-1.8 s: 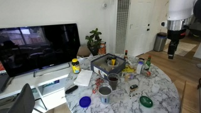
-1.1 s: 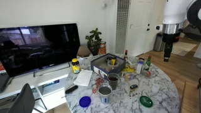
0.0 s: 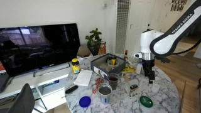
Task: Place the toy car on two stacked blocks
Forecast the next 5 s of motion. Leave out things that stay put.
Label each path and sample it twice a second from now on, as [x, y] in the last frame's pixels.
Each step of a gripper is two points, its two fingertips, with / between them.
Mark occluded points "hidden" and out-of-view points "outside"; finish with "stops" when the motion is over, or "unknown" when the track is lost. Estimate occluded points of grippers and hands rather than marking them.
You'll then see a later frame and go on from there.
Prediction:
dark green toy car: [134, 87] [134, 87] [134, 87] [134, 87] [134, 87] [134, 87] [133, 87] [136, 83] [139, 81] stops
gripper: [146, 77]/[151, 83] [140, 77]/[143, 85] [136, 81]/[141, 89] [134, 83]/[139, 90] [133, 83]/[137, 90] [133, 86]/[135, 89] [132, 86]/[134, 88] [134, 81]/[136, 83] [138, 81]/[139, 83] [136, 78]/[139, 83] [129, 74]/[132, 80]

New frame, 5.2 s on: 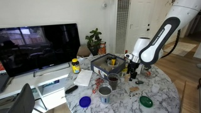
light wooden block: [127, 78] [127, 78] [127, 77] [127, 80] [128, 83] [128, 85] [129, 85] [129, 85] [130, 85] [130, 84] [133, 86]
gripper: [128, 74]/[130, 81] [127, 75]/[130, 82] [126, 73]/[128, 80] [126, 76]/[128, 83] [127, 79]/[129, 85] [128, 77]/[126, 82] [131, 80]/[126, 84] [130, 83]/[125, 85] [129, 84]/[127, 85] [129, 82]/[128, 84] [131, 85]/[131, 87]

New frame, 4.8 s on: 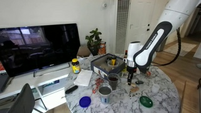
light wooden block: [132, 84] [136, 89] [138, 89] [136, 89] [136, 89] stops
gripper: [130, 83]/[129, 85] [134, 88]/[135, 90] [135, 88]/[137, 90] [134, 88]/[136, 90] [134, 89]/[136, 91] [133, 88]/[135, 90] [133, 88]/[135, 90] [132, 88]/[135, 90] [132, 87]/[135, 91] [130, 83]/[137, 90] [133, 77]/[139, 83]

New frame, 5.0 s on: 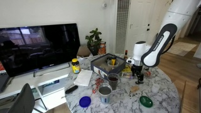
dark green toy car: [139, 82] [139, 82] [139, 82] [138, 83] [137, 84] [136, 85] [136, 86] stops
gripper: [133, 77]/[139, 83] [137, 77]/[142, 83] [138, 80]/[142, 85] [139, 83]/[140, 85] [136, 82]/[138, 84] [135, 85]/[137, 87] [135, 85]/[137, 87] stops

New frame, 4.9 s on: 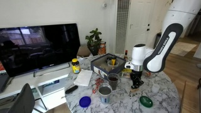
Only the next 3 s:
gripper: [134, 86]/[136, 88] [134, 86]/[136, 89] [132, 84]/[137, 89] [129, 80]/[136, 87] [126, 73]/[129, 80] [128, 67]/[126, 72] [134, 68]/[131, 73]

